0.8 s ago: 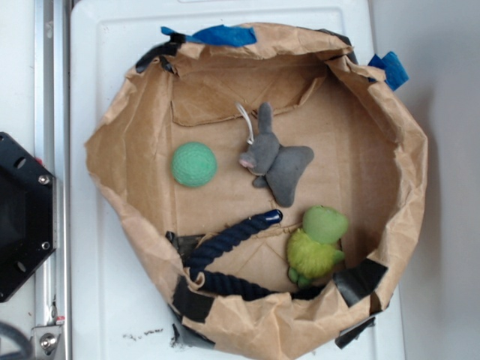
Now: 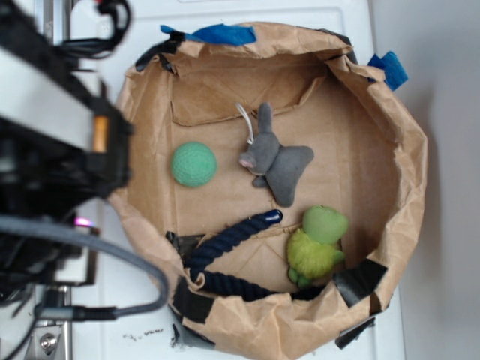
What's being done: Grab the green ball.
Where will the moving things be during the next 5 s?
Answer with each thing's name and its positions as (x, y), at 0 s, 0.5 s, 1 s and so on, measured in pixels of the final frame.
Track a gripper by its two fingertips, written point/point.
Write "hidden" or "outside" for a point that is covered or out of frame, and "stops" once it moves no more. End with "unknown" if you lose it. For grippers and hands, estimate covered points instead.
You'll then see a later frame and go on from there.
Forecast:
green textured ball: (193, 164) (193, 164) (193, 164) hidden hidden hidden (188, 171) (184, 175) (186, 177) (190, 175) (204, 160)
black robot gripper: outside outside (184, 137)/(266, 151) (181, 142)/(261, 157) (175, 148)/(250, 162) (164, 148)/(232, 160) (156, 158)/(221, 170) (151, 165)/(211, 178) (161, 171)/(209, 181) (169, 170)/(212, 179) (181, 155)/(227, 165)

